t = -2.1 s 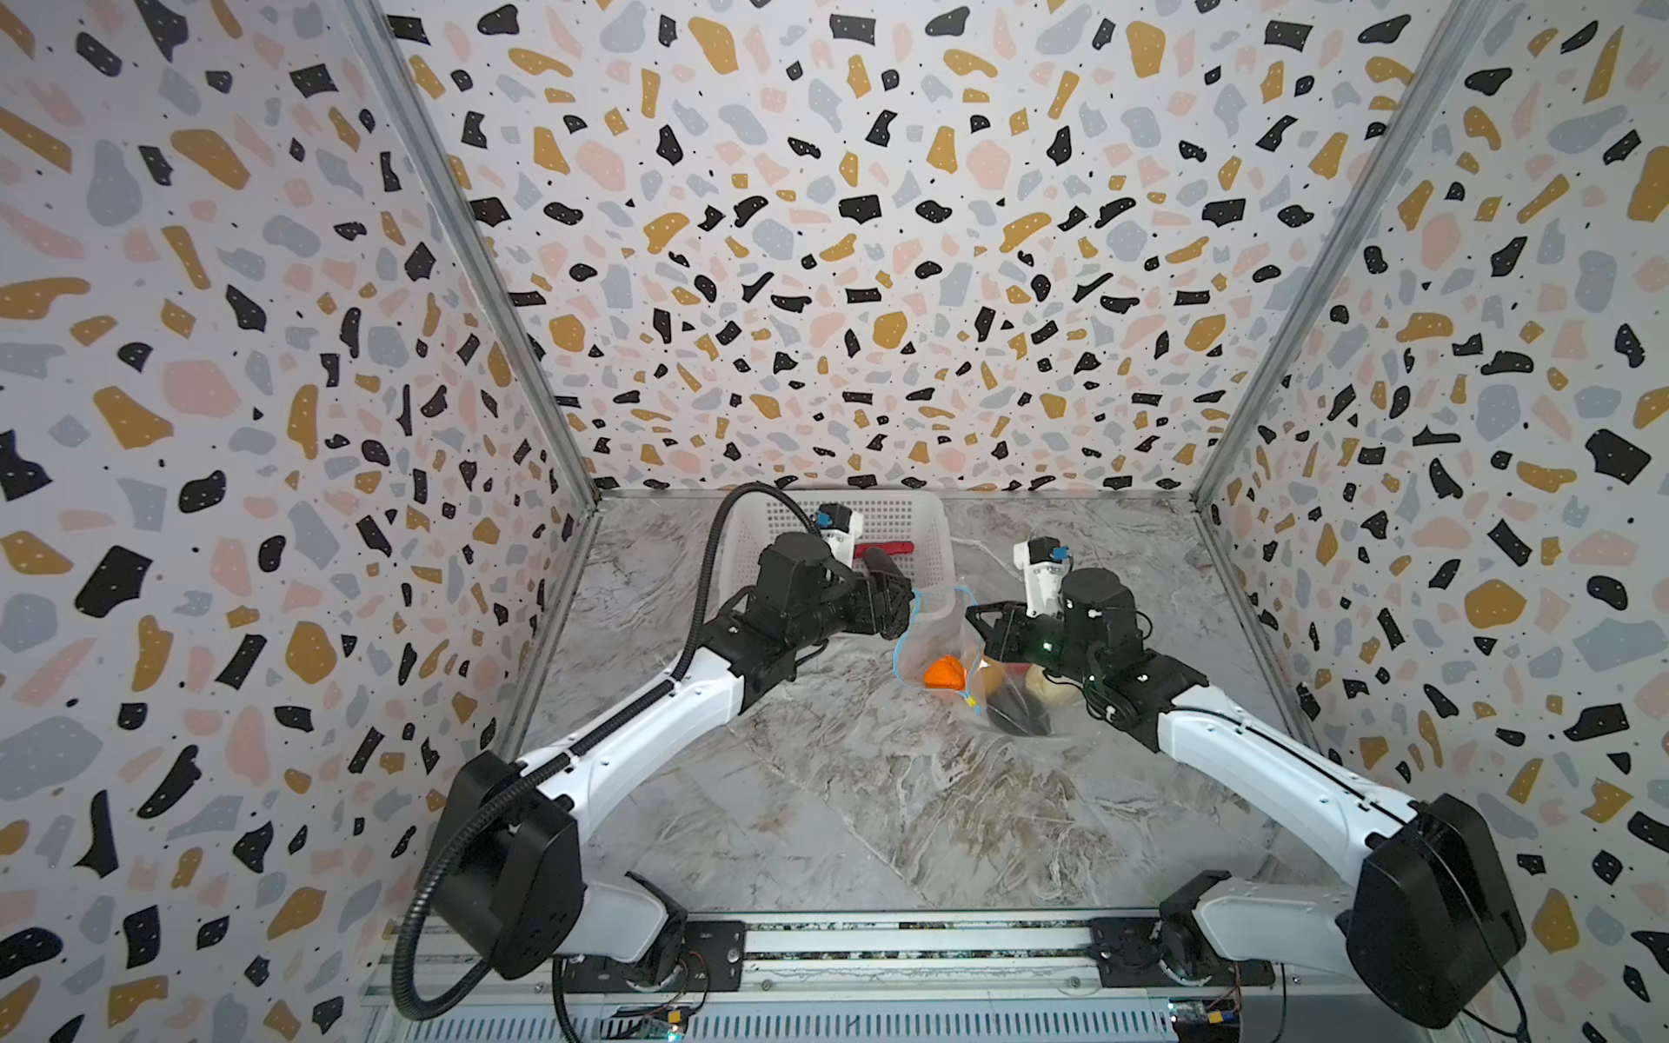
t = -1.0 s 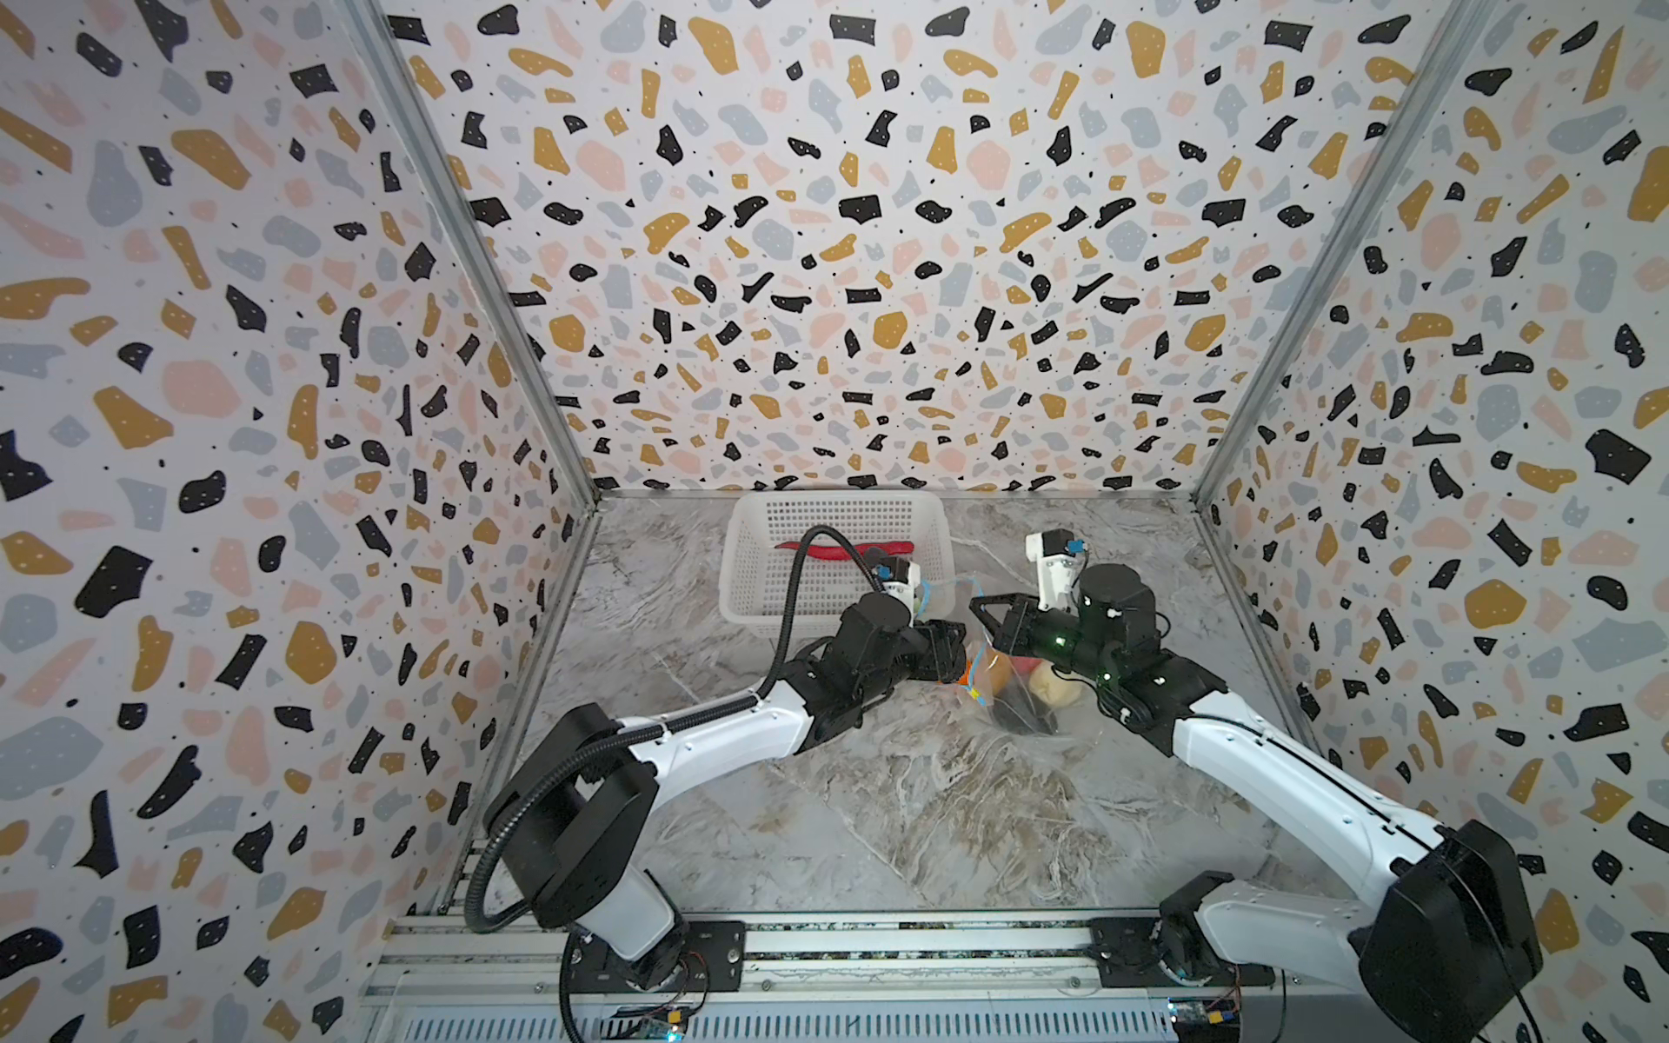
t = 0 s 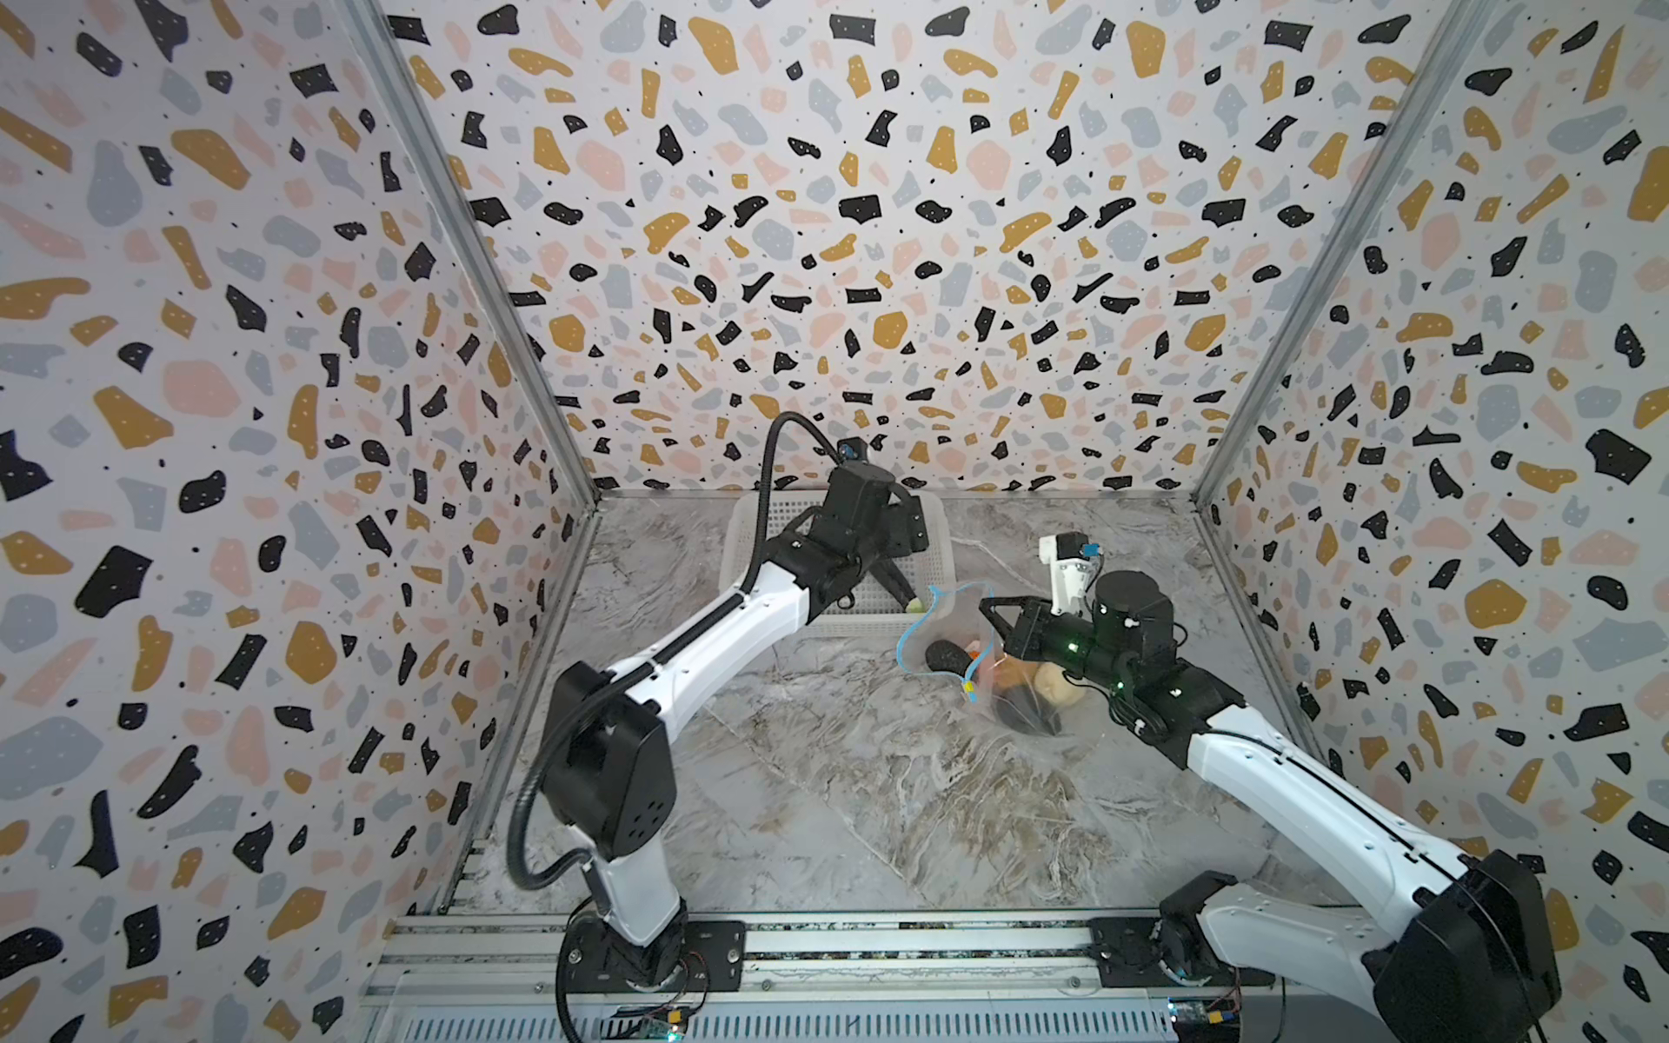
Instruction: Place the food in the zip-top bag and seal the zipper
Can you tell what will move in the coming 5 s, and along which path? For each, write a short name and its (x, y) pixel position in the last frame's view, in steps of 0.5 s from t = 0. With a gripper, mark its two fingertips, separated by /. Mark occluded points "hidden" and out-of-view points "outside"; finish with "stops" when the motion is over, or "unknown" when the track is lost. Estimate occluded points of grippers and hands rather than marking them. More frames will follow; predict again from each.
dark eggplant with green stem: (881, 576) (881, 576) (881, 576) (871, 564) (861, 552) (866, 551) (890, 573) (903, 570) (907, 577) (913, 587) (920, 601)
left gripper: (921, 545)/(894, 555) (918, 568)/(884, 579) (897, 574)/(871, 587) (886, 560)/(862, 573) (875, 546)/(853, 559) (881, 544)/(861, 561) (905, 564)/(884, 585) (916, 570)/(895, 590) (921, 577)/(900, 596) (926, 587)/(905, 605) (933, 603)/(912, 620)
right gripper: (981, 602)/(983, 613) (975, 605)/(978, 613) (970, 605)/(973, 615) (969, 604)/(972, 614) (968, 603)/(971, 613) (966, 598)/(969, 609) (961, 580)/(964, 591) (956, 575)/(959, 586) stops

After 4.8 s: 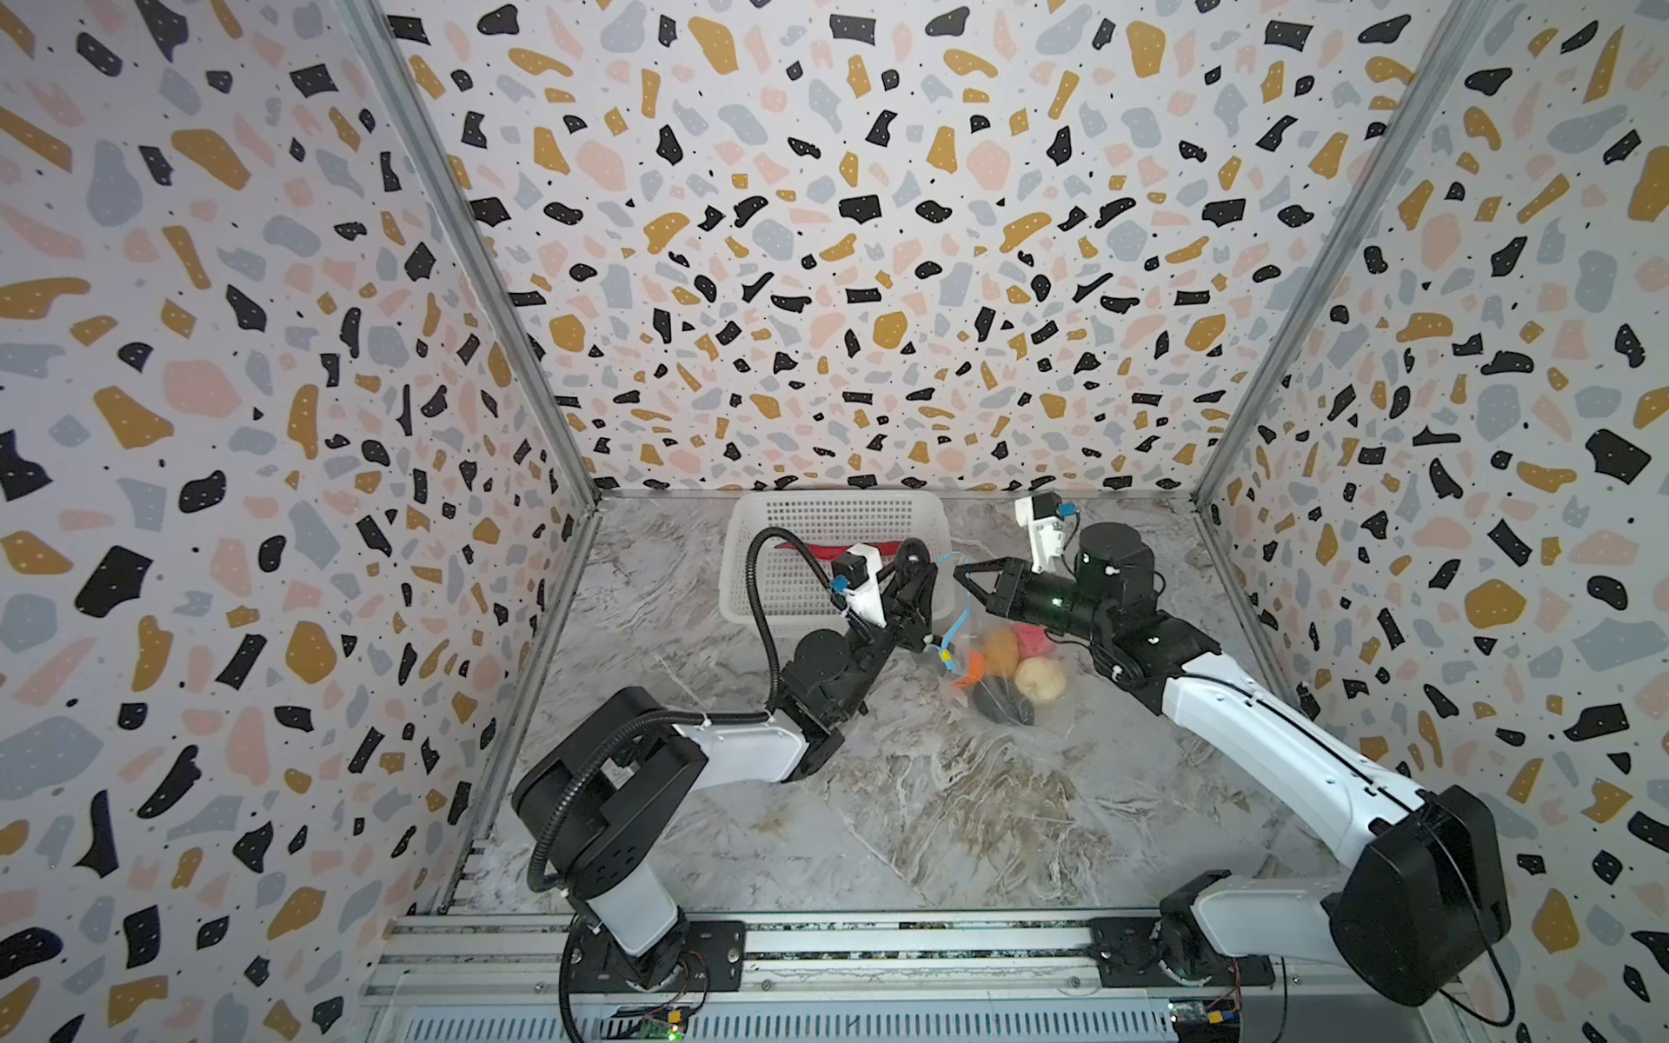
clear zip-top bag: (991, 641) (991, 641) (994, 641) (993, 640) (991, 634) (989, 632) (984, 609) (1006, 605) (1048, 623) (1027, 634) (1022, 634)
dark eggplant with green stem: (918, 595) (923, 610) (931, 626) (941, 622) (941, 606) (944, 604) (958, 617) (1005, 645) (1067, 678) (1027, 686) (1022, 686)
small dark oval food: (934, 649) (934, 652) hidden hidden (941, 656) (943, 654) (952, 661) (986, 671) (1035, 681) (1007, 688) (1001, 691)
left gripper: (931, 595)/(910, 613) (936, 615)/(915, 631) (944, 632)/(923, 651) (946, 624)/(927, 652) (921, 591)/(908, 638) (915, 614)/(906, 635) (943, 580)/(939, 592) (979, 575)/(976, 586) (1007, 600)/(1004, 610) (939, 566)/(923, 608) (858, 524)/(834, 548)
right gripper: (952, 566)/(955, 576) (955, 563)/(957, 574) (956, 563)/(958, 573) (961, 560)/(964, 570) (969, 555)/(972, 565) (973, 553)/(975, 563) (1001, 545)/(1004, 555) (1032, 546)/(1035, 556) (1053, 555)/(1056, 566) (1020, 571)/(1022, 579) (1012, 574)/(1014, 584)

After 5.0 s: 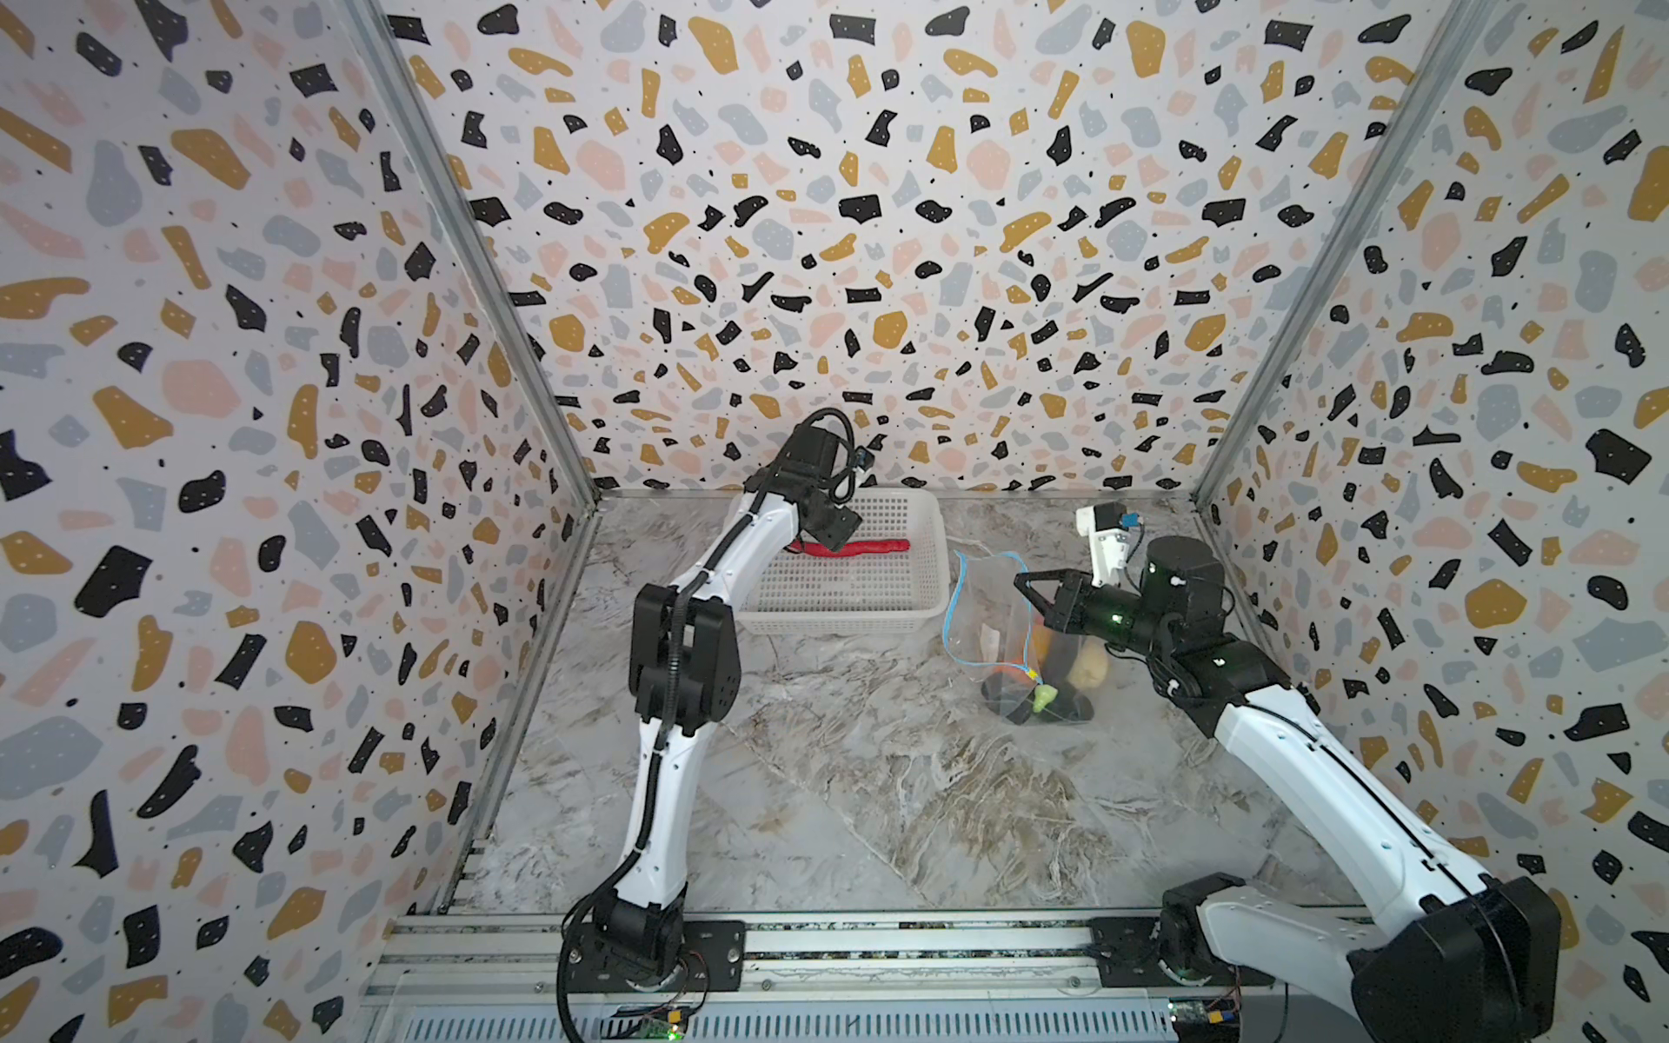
red chili pepper: (845, 548) (845, 548) (850, 549) (853, 552) (853, 553) (854, 554) (855, 558) (855, 570) (856, 600) stops
left gripper: (858, 524)/(834, 548) (855, 553)/(830, 577) (853, 562)/(829, 586) (851, 567)/(827, 591) (848, 554)/(825, 575) (848, 552)/(824, 573) (847, 555)/(823, 576) (846, 557)/(822, 581) (851, 557)/(826, 581) (855, 571)/(835, 595) (865, 594)/(847, 617)
right gripper: (1012, 574)/(1014, 584) (997, 578)/(999, 587) (987, 580)/(989, 589) (984, 583)/(986, 591) (981, 584)/(984, 594) (976, 583)/(979, 592) stops

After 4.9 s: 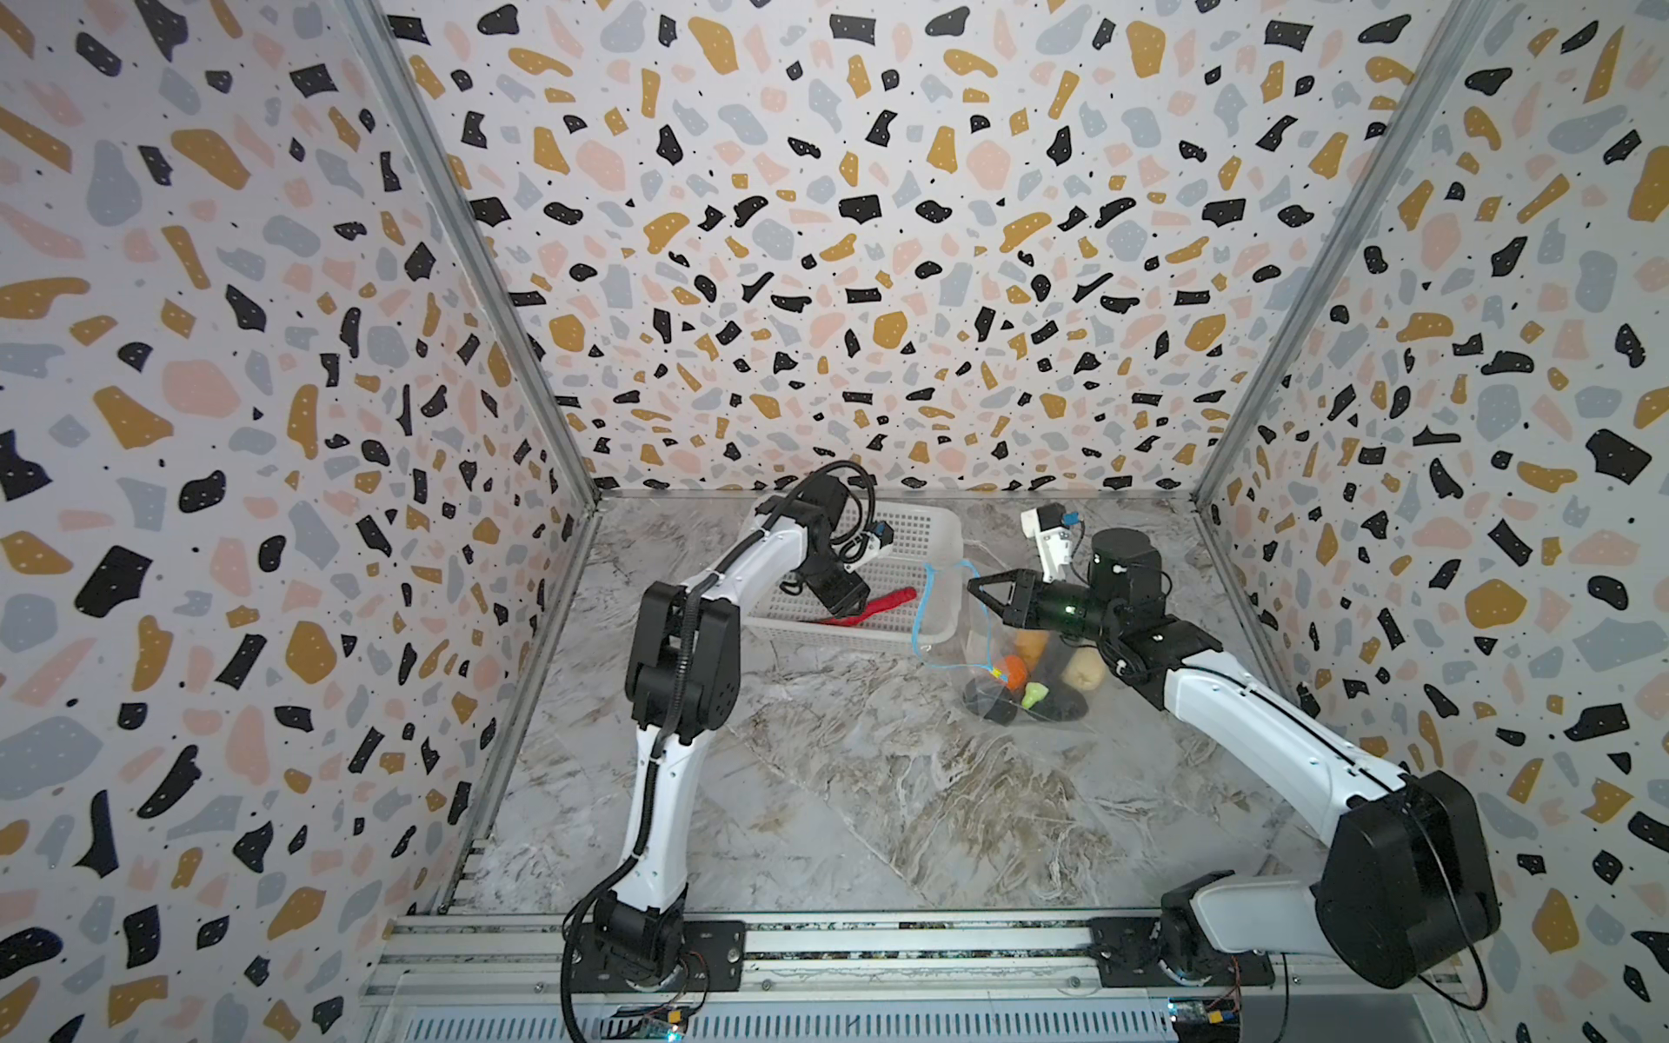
red chili pepper: (861, 610) (858, 608) (854, 603) (845, 600) (832, 555) (858, 602) (876, 641) (897, 668) (910, 678) (921, 684) (925, 672)
dark eggplant with green stem: (1014, 686) (1014, 686) (1014, 686) (1014, 686) (1014, 686) (1012, 678) (994, 684) stops
left gripper: (866, 592)/(848, 615) (864, 601)/(845, 622) (863, 600)/(845, 621) (863, 597)/(845, 618) (850, 568)/(829, 589) (874, 613)/(855, 639) (896, 636)/(878, 660) (921, 652)/(905, 675) (939, 646)/(924, 668) (950, 642)/(935, 663) (925, 647)/(914, 668)

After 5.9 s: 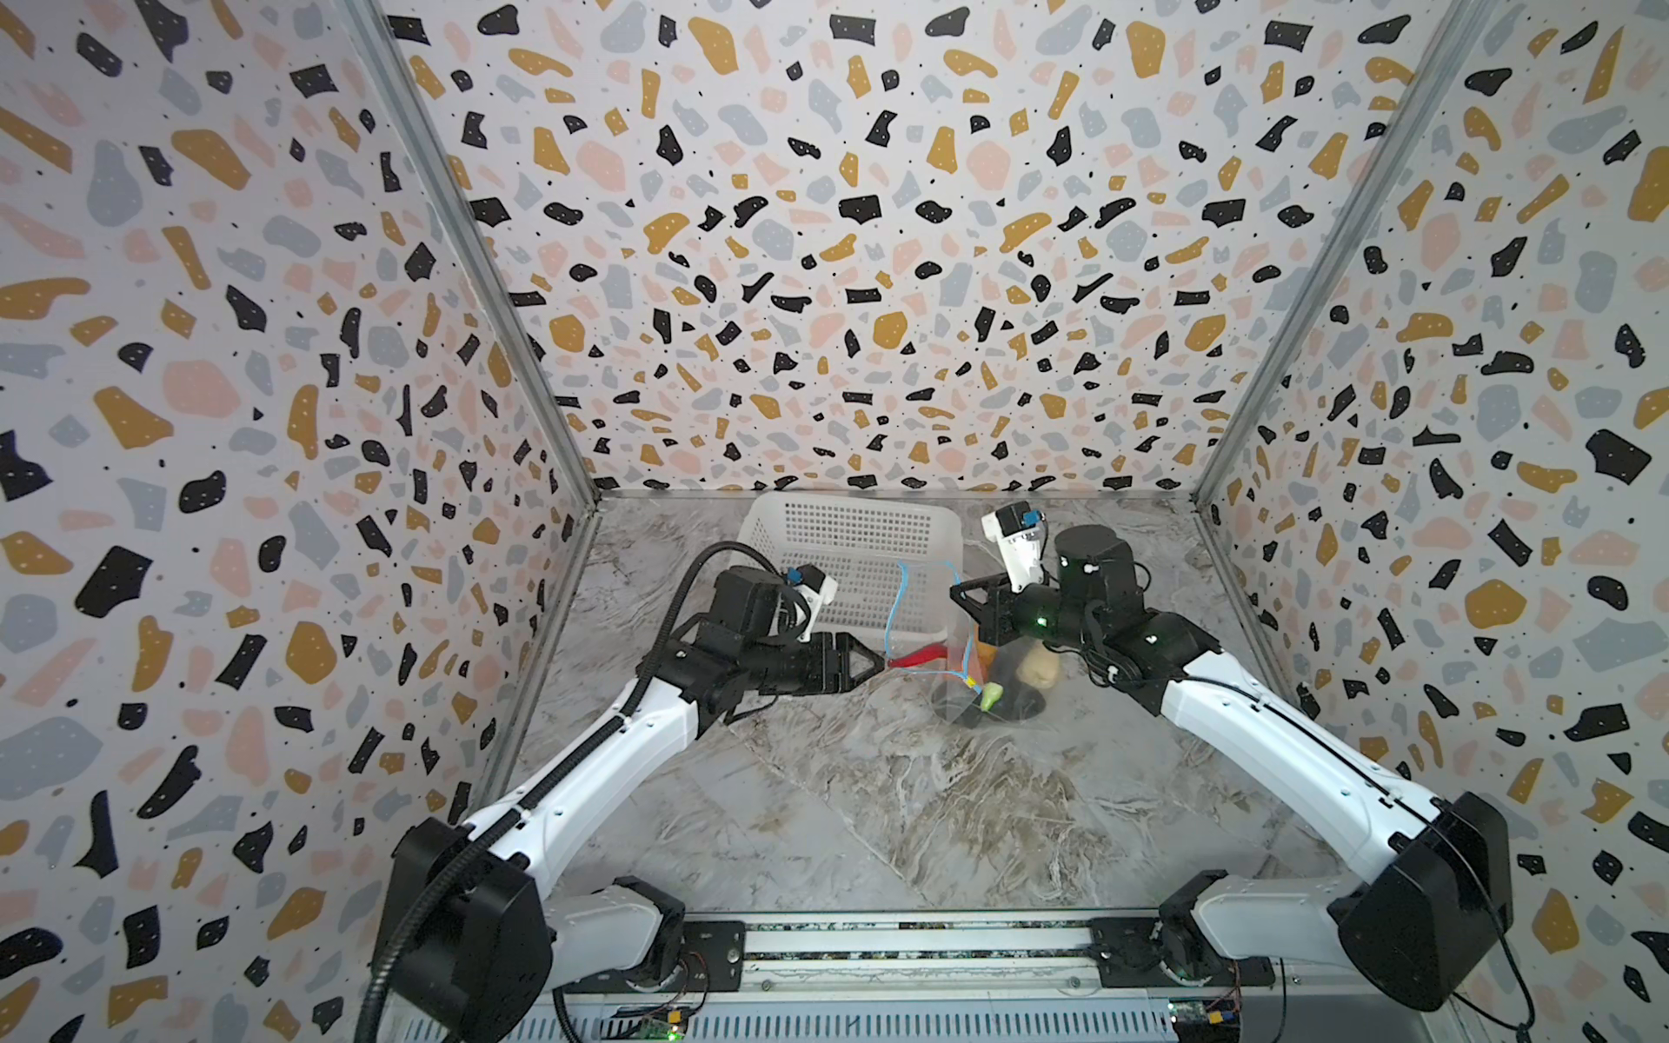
clear zip-top bag: (975, 647) (983, 641) (988, 636) (984, 639) (972, 640) (958, 645) (949, 654) (904, 653) (886, 616) (894, 597) (896, 596)
white perforated basket: (848, 571) (848, 571) (848, 571) (848, 571) (847, 570) (842, 565) (840, 563) (840, 563) (844, 557) (845, 539) (845, 532)
red chili pepper: (931, 652) (941, 650) (947, 647) (942, 647) (944, 649) (942, 658) (948, 679) (924, 664) (911, 625) (921, 618) (927, 623)
dark eggplant with green stem: (983, 683) (986, 683) (988, 683) (987, 686) (982, 688) (977, 699) (968, 711) (916, 719) (897, 678) (902, 660) (905, 659)
small dark oval food: (957, 696) (960, 695) (962, 694) (962, 696) (957, 700) (946, 720) (951, 742) hidden hidden hidden hidden
left gripper: (881, 654)/(876, 675) (905, 633)/(899, 648) (921, 613)/(915, 623) (918, 614)/(913, 625) (919, 612)/(914, 623) (926, 622)/(921, 632) (945, 640)/(940, 650) (905, 632)/(899, 645) (885, 594)/(879, 605) (886, 574)/(881, 585) (887, 568)/(881, 579)
right gripper: (949, 587)/(952, 597) (952, 579)/(955, 590) (955, 574)/(957, 584) (956, 574)/(958, 585) (960, 575)/(963, 586) (964, 570)/(966, 581) (963, 571)/(965, 581) (920, 558)/(923, 569) (900, 512)/(903, 523) (944, 491)/(934, 514) (970, 519)/(956, 548)

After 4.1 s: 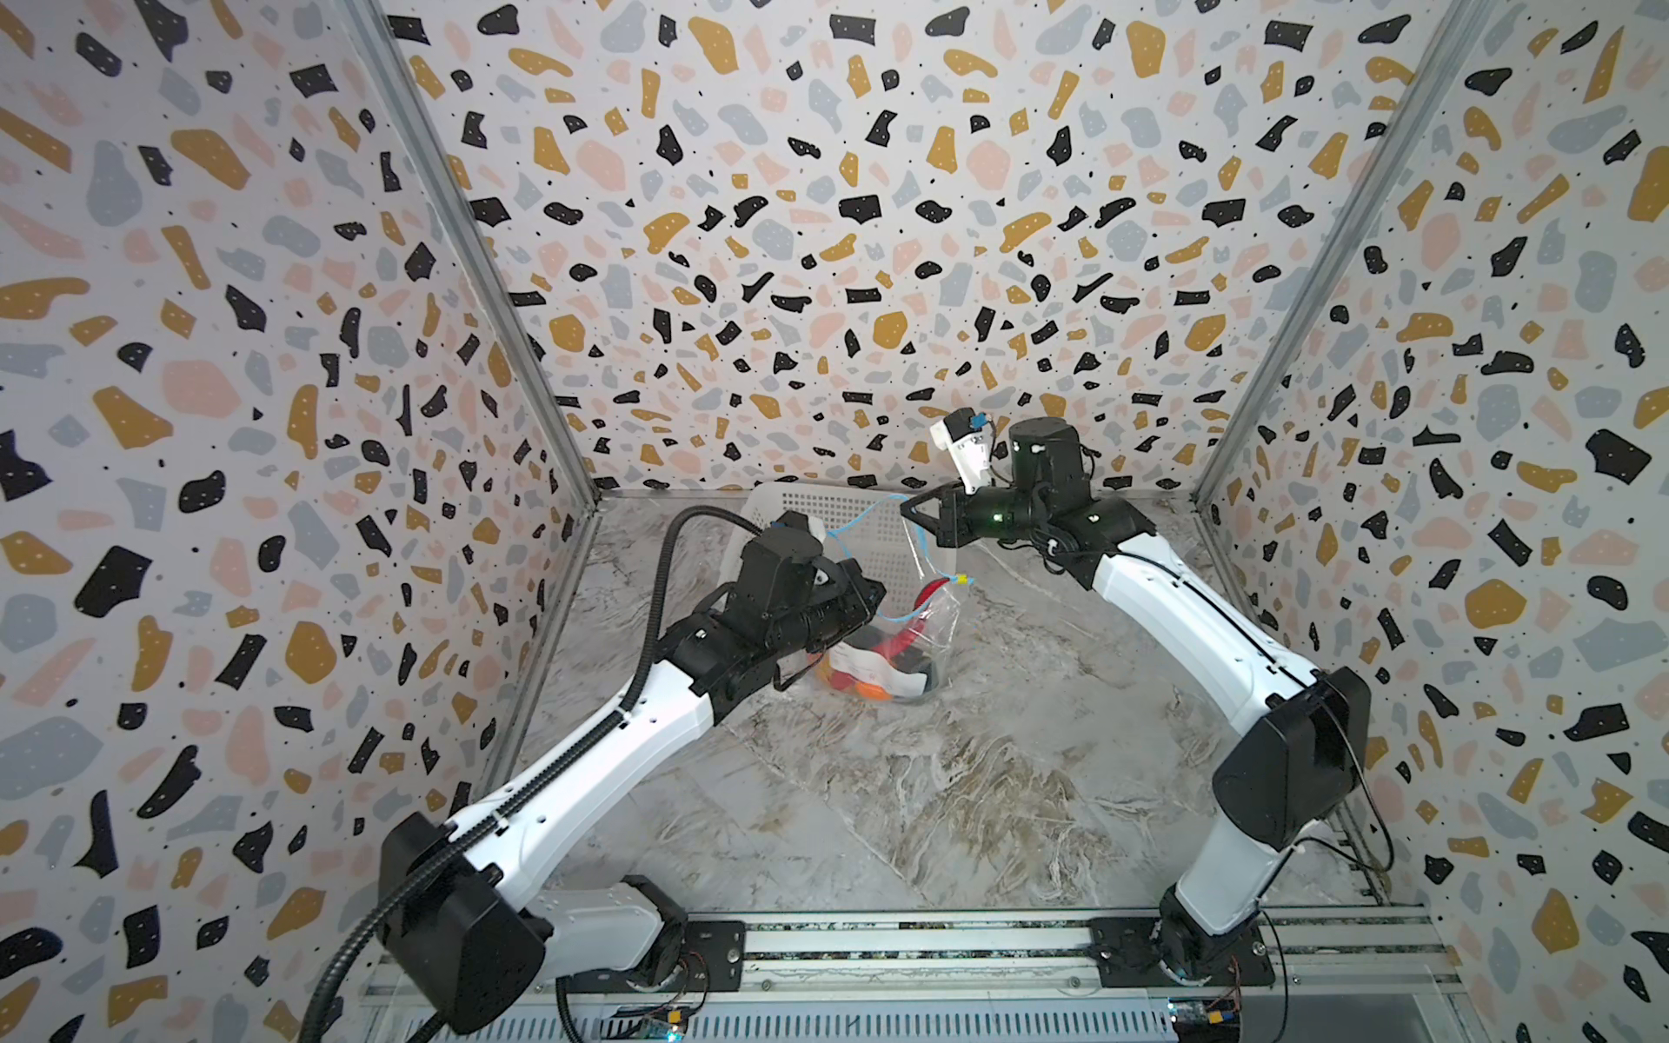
clear zip-top bag: (887, 608) (895, 595) (896, 597) (895, 603) (896, 607) (911, 624) (899, 648) stops
red chili pepper: (910, 618) (922, 618) (928, 624) (930, 632) (932, 634) (942, 636) (923, 651) stops
small dark oval food: hidden hidden hidden hidden hidden (894, 649) (871, 654) stops
left gripper: (884, 587)/(879, 597) (886, 572)/(881, 583) (887, 568)/(881, 579) (887, 568)/(881, 579) (882, 564)/(875, 579) (863, 533)/(849, 579) (889, 517)/(861, 574) (939, 539)/(903, 585) (975, 549)/(929, 594) (975, 580)/(933, 615) (953, 598)/(925, 626)
right gripper: (900, 503)/(902, 514) (951, 489)/(939, 514) (972, 526)/(958, 556) (981, 582)/(970, 613) (973, 599)/(973, 609) (954, 571)/(954, 581) (930, 582)/(930, 593) (941, 593)/(941, 604) stops

